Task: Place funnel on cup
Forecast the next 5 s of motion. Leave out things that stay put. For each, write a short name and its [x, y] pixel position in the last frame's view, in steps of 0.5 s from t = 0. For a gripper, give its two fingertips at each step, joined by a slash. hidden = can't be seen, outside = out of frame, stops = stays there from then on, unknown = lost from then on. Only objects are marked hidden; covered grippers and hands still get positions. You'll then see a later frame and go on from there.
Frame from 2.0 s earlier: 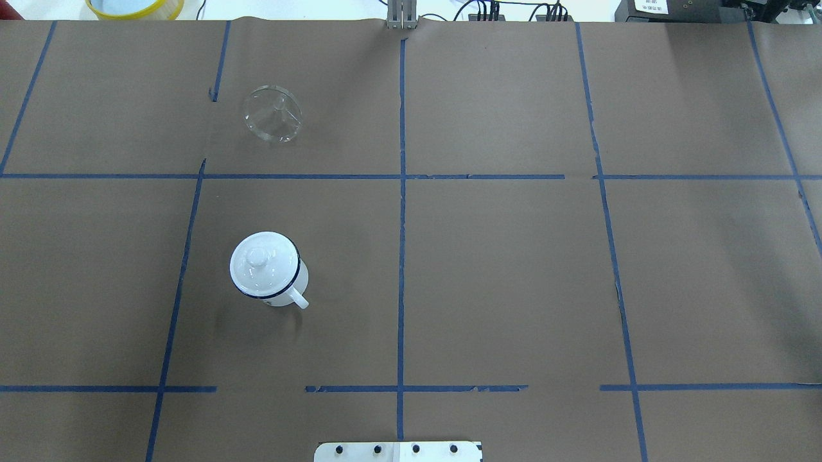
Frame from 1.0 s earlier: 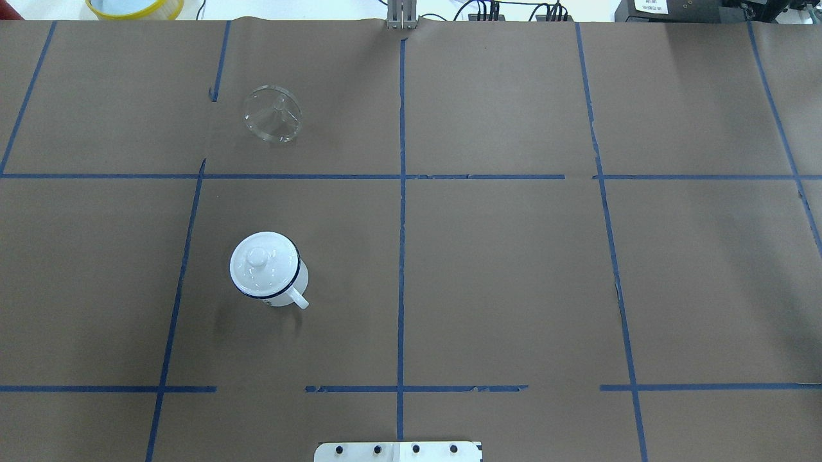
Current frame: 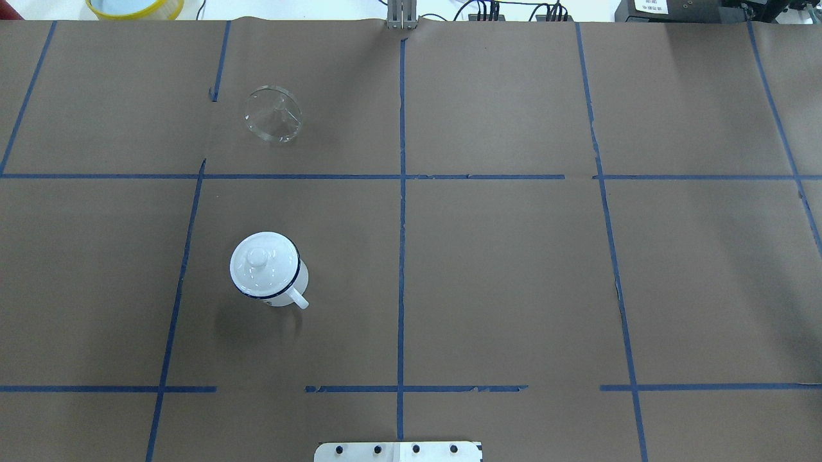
white round lid: [265, 264] [265, 264] [265, 264] [265, 264] [265, 264] [265, 264] [264, 264] [264, 262] [247, 260] [152, 259] [156, 288]
robot's left gripper: outside [100, 200]/[155, 190] [208, 228]/[264, 214] [232, 252]/[285, 240] [236, 257]/[283, 246] [239, 258]/[276, 250] [241, 259]/[274, 252] [247, 263]/[274, 257] [243, 254]/[265, 249] [132, 256]/[158, 256] [139, 288]/[161, 286]

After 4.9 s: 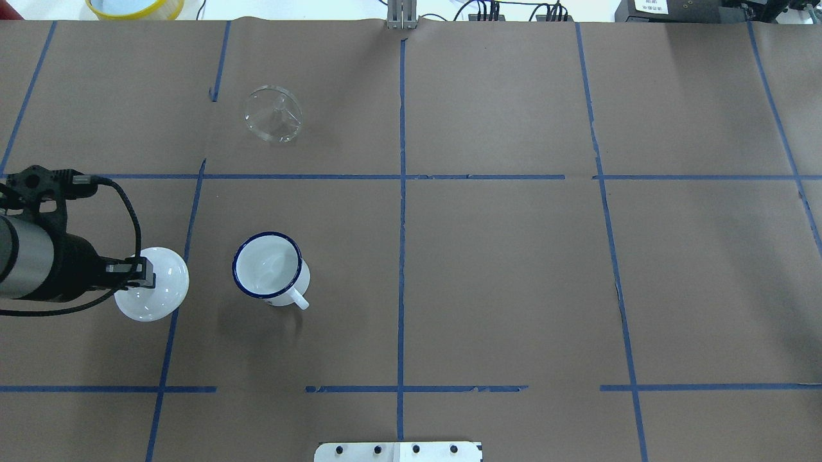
white round lid: [150, 284] [188, 310] [199, 316] stops
clear glass funnel: [272, 114] [272, 114] [272, 114] [272, 114] [272, 114] [272, 114] [272, 114] [272, 114] [273, 112] [276, 99] [280, 86]
robot's left gripper: [129, 283]/[152, 281] [172, 311]/[192, 308] [183, 315]/[202, 313] [181, 315]/[204, 313] [157, 288]/[207, 276] [196, 217]/[234, 180] [250, 149]/[267, 101] [264, 117]/[270, 71] [269, 108]/[274, 65] [271, 96]/[274, 74] [282, 62]/[282, 60]

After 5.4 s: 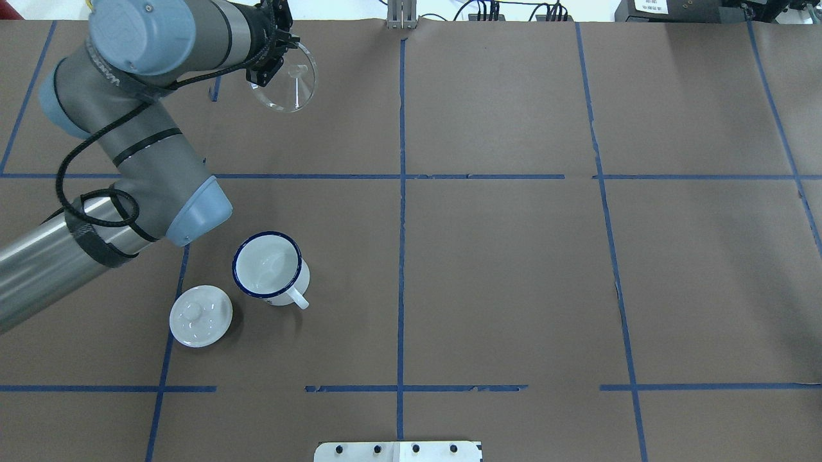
clear glass funnel: [283, 77] [253, 130] [229, 209] [245, 240] [258, 254] [261, 262] stops
robot's left gripper: [291, 44]/[291, 42] [273, 88]/[275, 86] [262, 189]/[265, 188] [279, 220]/[282, 219] [294, 240]/[296, 239] [291, 249]/[293, 248] [292, 253]/[294, 252] [290, 254]/[297, 250] [269, 256]/[312, 238] [182, 218]/[240, 212] outside/[37, 184]

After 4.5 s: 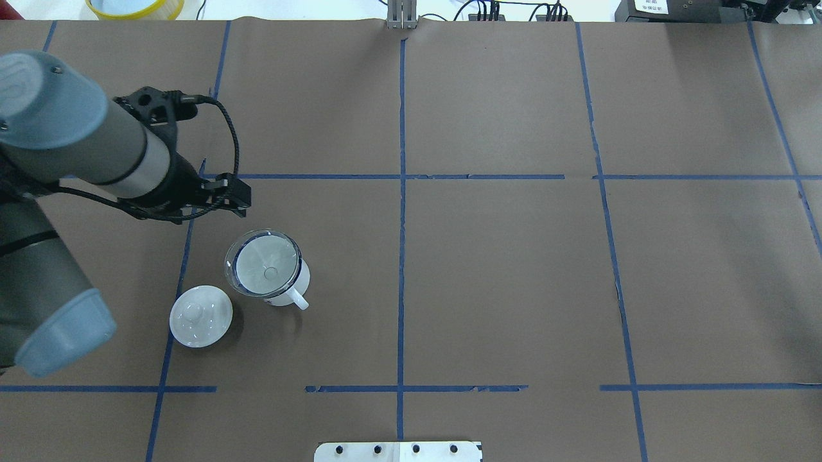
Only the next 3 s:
robot's left gripper: [183, 219]/[241, 213] outside/[39, 184] outside outside outside outside outside

